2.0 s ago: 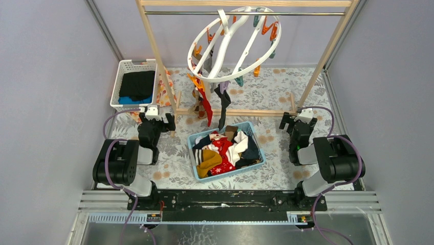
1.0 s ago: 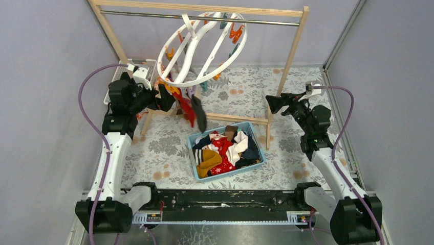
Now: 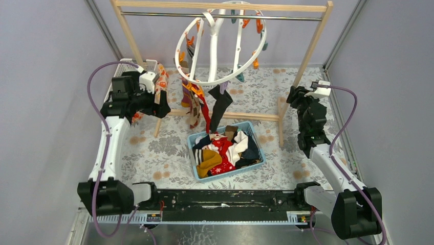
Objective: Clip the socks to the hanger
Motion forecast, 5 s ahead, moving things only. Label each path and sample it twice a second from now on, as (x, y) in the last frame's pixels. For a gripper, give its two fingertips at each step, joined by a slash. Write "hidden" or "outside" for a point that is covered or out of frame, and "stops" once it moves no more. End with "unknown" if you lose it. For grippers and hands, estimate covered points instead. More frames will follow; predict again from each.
wooden drying rack: (223, 66) (226, 61) (229, 55) stops
white round clip hanger: (220, 43) (225, 40) (228, 34) (228, 34) (228, 34) (227, 35) (228, 35) (227, 36) stops
teal clip: (240, 76) (237, 72) (236, 66) (231, 67) (228, 68) (222, 70) (216, 70) (213, 70) (209, 70) (207, 71) (205, 70)
orange clip: (256, 63) (253, 60) (252, 54) (247, 57) (243, 62) (239, 63) (234, 64) (229, 65) (223, 66) stops
robot's left gripper: (154, 104)/(171, 110) (157, 78)/(174, 82) (161, 72)/(177, 76) (160, 94)/(175, 103) (163, 105)/(176, 114) (164, 104)/(177, 113) (164, 104)/(177, 113) (163, 104)/(177, 113) (163, 104)/(176, 114) (168, 94)/(180, 102) (190, 74)/(196, 80)
robot's right gripper: (292, 86)/(303, 88) (295, 78)/(308, 82) (297, 70)/(318, 75) (288, 84)/(305, 82) (231, 98)/(242, 87) (223, 76)/(232, 67) (211, 79)/(220, 69) (210, 75)/(216, 68) (206, 71)/(208, 69) (204, 72)/(207, 70) (201, 73)/(204, 71)

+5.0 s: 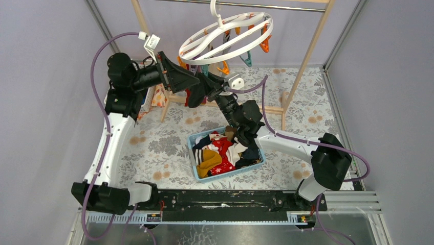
white sock: (237, 148) (237, 148) (237, 148) (237, 148) (237, 148) (237, 148) (237, 148) (237, 147) (234, 136) (222, 131) (224, 129)
teal clip: (205, 70) (202, 70) (200, 71) (199, 73) (199, 75) stops
orange clip: (224, 68) (220, 69) (212, 70) stops
robot's left gripper: (195, 74)/(200, 79) (199, 68)/(204, 71) (199, 66)/(203, 67) stops
robot's right gripper: (200, 72)/(203, 71) (198, 74)/(201, 73) (194, 74)/(197, 72) (190, 86)/(204, 79) (211, 128)/(226, 118) (225, 145)/(236, 138) (236, 135)/(248, 132) (241, 135)/(241, 135) (231, 119)/(231, 119) (222, 114)/(222, 114) (227, 103)/(227, 103)

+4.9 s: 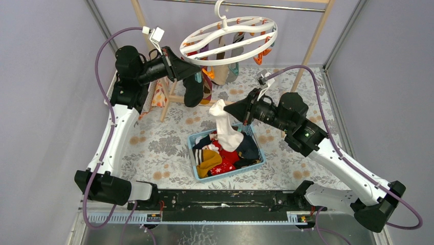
white sock: (225, 127) (216, 141) (217, 148) (217, 149) (217, 148) (216, 147) (216, 147) (216, 146) (214, 121) (211, 114) (208, 104)
robot's right gripper: (225, 107)/(225, 107) (210, 130)/(210, 130) (205, 144)/(217, 136) (233, 137)/(243, 145) (228, 133)/(235, 143) (227, 130)/(229, 135) (225, 128)/(227, 133) (224, 126)/(224, 126) (217, 105)/(217, 105) (211, 99)/(211, 99) (210, 93)/(210, 93)

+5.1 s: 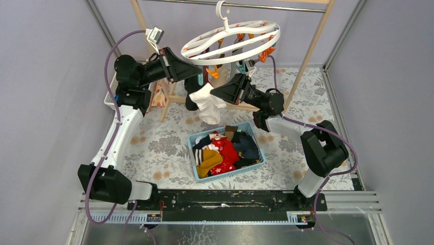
white sock: (207, 103) (207, 104) (207, 100) (204, 98) (205, 99) (206, 100) (206, 99) (206, 99) (207, 99) (217, 88) (222, 94)
teal clip: (200, 78) (200, 78) (200, 78) (200, 79) (200, 80) (199, 80) (202, 72) (203, 70) (205, 72) (211, 71) (218, 72)
orange clip: (213, 72) (213, 72) (213, 72) (214, 72) (214, 73) (214, 73) (221, 70) (222, 69) (218, 71) (225, 71) (233, 71)
robot's left gripper: (203, 69)/(203, 69) (203, 69)/(203, 69) (203, 70)/(203, 70) (203, 70)/(203, 70) (203, 70)/(203, 70) (202, 71)/(202, 71) (201, 72)/(202, 74) (197, 74)/(199, 80) (196, 77)/(199, 82) stops
robot's right gripper: (210, 91)/(210, 91) (210, 87)/(210, 87) (209, 84)/(209, 84) (207, 81)/(207, 81) (209, 79)/(209, 79) (205, 82)/(205, 82) (206, 80)/(206, 80) (208, 81)/(207, 80) (221, 89)/(217, 86) (230, 73)/(226, 67) (226, 77)/(224, 74)

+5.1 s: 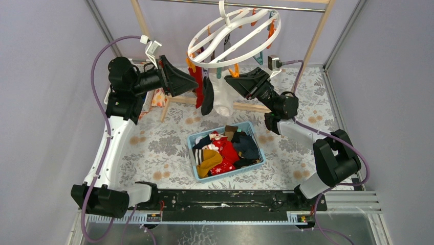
white round clip hanger: (234, 38) (234, 37) (235, 36) (233, 35) (232, 36) (231, 40) (230, 43) (227, 43) stops
white sock: (222, 95) (226, 92) (231, 90) (232, 91) (228, 90) (213, 90) (198, 88) (191, 88) stops
teal clip: (219, 72) (224, 72) (230, 72) (232, 70) (226, 70) (206, 70) (191, 67) (188, 63) (187, 59) stops
orange clip: (234, 71) (242, 70) (248, 66) (254, 62) (247, 65) (223, 72) (202, 74) (197, 73) (195, 73) stops
robot's left gripper: (196, 78)/(199, 83) (194, 78)/(197, 83) (194, 78)/(197, 83) (193, 78)/(195, 83) (193, 78)/(195, 82) (192, 72)/(195, 74) (193, 70)/(198, 71) (191, 68)/(197, 67) (194, 65)/(199, 64) stops
robot's right gripper: (227, 79)/(225, 76) (237, 76)/(234, 71) (246, 70)/(242, 67) (254, 67)/(253, 66) (246, 71)/(246, 70) (218, 83)/(219, 81) (198, 80)/(201, 78) (192, 77)/(196, 75) (190, 75)/(194, 73) (191, 95)/(213, 84) (211, 132)/(229, 121)

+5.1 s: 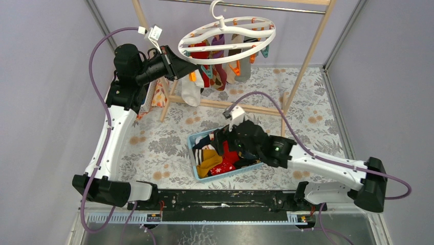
mustard sock with striped cuff: (207, 162) (207, 162) (207, 162) (207, 162) (207, 161) (210, 160) (224, 159) stops
robot's right gripper: (211, 143)/(227, 132) (211, 163)/(219, 158) (216, 159)/(226, 153) (215, 158)/(222, 156) (213, 157)/(217, 156) (217, 147)/(217, 147) (237, 160)/(242, 158) (226, 142)/(237, 133) (222, 146)/(228, 136) (222, 149)/(226, 141) (221, 141)/(221, 141)

